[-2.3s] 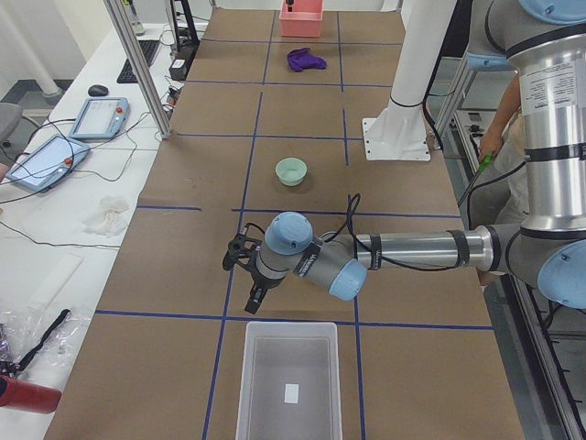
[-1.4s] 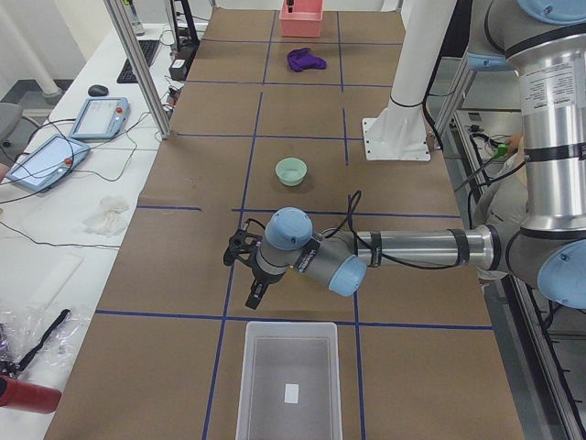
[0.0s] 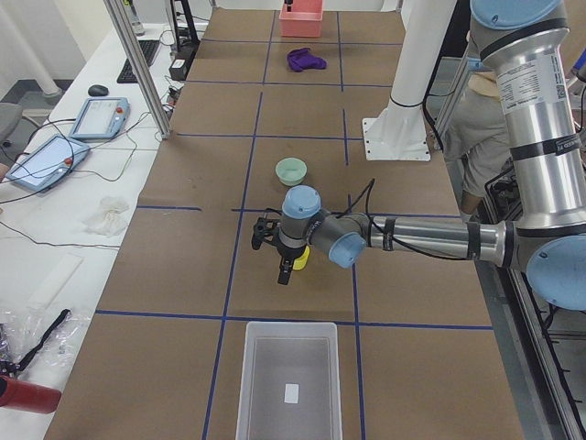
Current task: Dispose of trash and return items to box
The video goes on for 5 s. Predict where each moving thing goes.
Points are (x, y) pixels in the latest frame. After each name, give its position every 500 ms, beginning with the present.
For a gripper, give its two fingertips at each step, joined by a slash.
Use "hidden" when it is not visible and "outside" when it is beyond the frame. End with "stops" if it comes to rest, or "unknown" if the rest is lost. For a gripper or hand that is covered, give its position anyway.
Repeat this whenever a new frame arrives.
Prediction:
yellow cup: (298, 258) (298, 258) (298, 258) (298, 258) (289, 248) (281, 239) (273, 245) (263, 286) (273, 312) (284, 336) (296, 360)
robot's left gripper: (282, 282)/(288, 256) (290, 281)/(295, 256) (291, 276)/(296, 255) (295, 267)/(296, 263) (293, 254)/(293, 253) (275, 239)/(276, 238) (266, 247)/(266, 246) (253, 292)/(254, 291) (270, 353)/(270, 351) (289, 377)/(290, 375) (289, 372)/(289, 371)
robot's right gripper: (290, 13)/(287, 6) (290, 14)/(288, 6) (291, 14)/(289, 7) (291, 15)/(289, 8) (291, 18)/(290, 12) (290, 28)/(289, 22) (294, 47)/(292, 39) (297, 56)/(293, 47) stops

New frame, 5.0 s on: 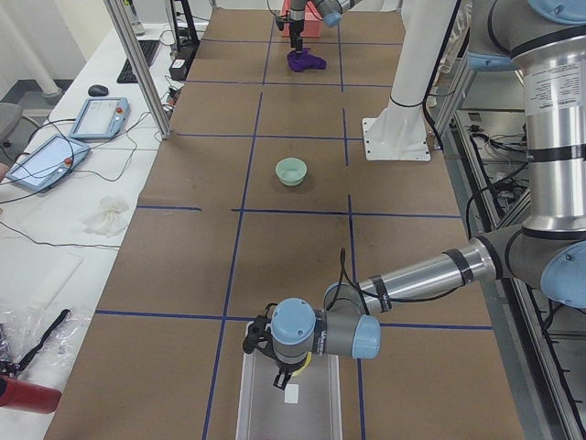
purple cloth: (306, 60) (306, 60) (306, 60) (306, 60) (305, 60) (299, 58) (290, 43) (291, 25) (297, 7) (300, 4) (303, 5)
robot's left gripper: (289, 372)/(289, 371) (291, 375)/(292, 372) (279, 379)/(290, 356) (259, 335)/(271, 312) (249, 307)/(262, 284) (223, 269)/(236, 246) (216, 227)/(227, 204) (234, 195)/(242, 173) (251, 185)/(256, 165) (259, 181)/(263, 161) (268, 182)/(272, 162)
robot's right gripper: (298, 59)/(293, 50) (298, 59)/(293, 50) (298, 61)/(294, 52) (297, 65)/(293, 55) (296, 63)/(294, 59) (291, 52)/(291, 52) (286, 33)/(286, 32) (290, 11)/(290, 11) outside outside outside

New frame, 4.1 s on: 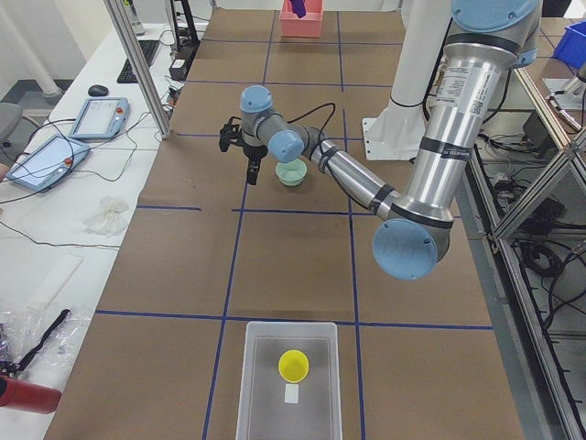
pale green bowl: (291, 171) (291, 171) (291, 171) (291, 171) (291, 171) (289, 172) (272, 181) (255, 190) (238, 206) (227, 280) (254, 341)
purple cloth: (298, 4) (300, 4) (303, 5) (304, 7) (303, 13) (301, 18) stops
robot's left gripper: (253, 185)/(258, 164) (260, 180)/(264, 161) (272, 182)/(276, 163) (284, 189)/(287, 171) (288, 189)/(291, 173) (291, 185)/(292, 182) (288, 177)/(288, 176) (261, 179)/(261, 178) (228, 217)/(228, 216) (218, 299)/(218, 298) (253, 363)/(253, 362)
robot's right gripper: outside outside outside outside outside outside (285, 3)/outside (283, 14)/(280, 7) stops

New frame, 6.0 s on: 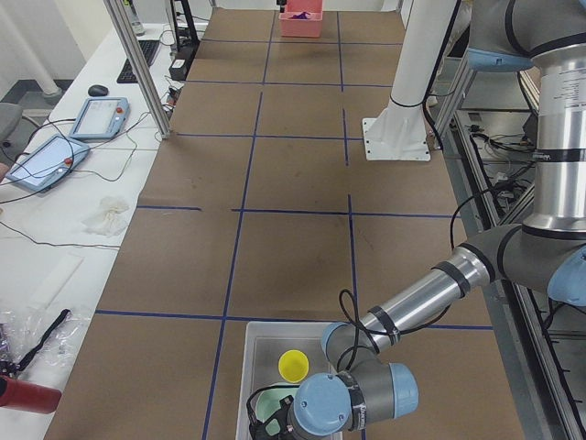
pale green bowl: (279, 406) (274, 411) (276, 416) (278, 421) stops
robot's left gripper: (294, 437)/(293, 436) outside outside/(286, 438) outside/(263, 401) (234, 357)/(233, 317) (233, 284)/(242, 254) (245, 272)/(253, 245) (254, 275)/(261, 247) (251, 281)/(260, 253) (251, 284)/(259, 255) (249, 279)/(258, 251)

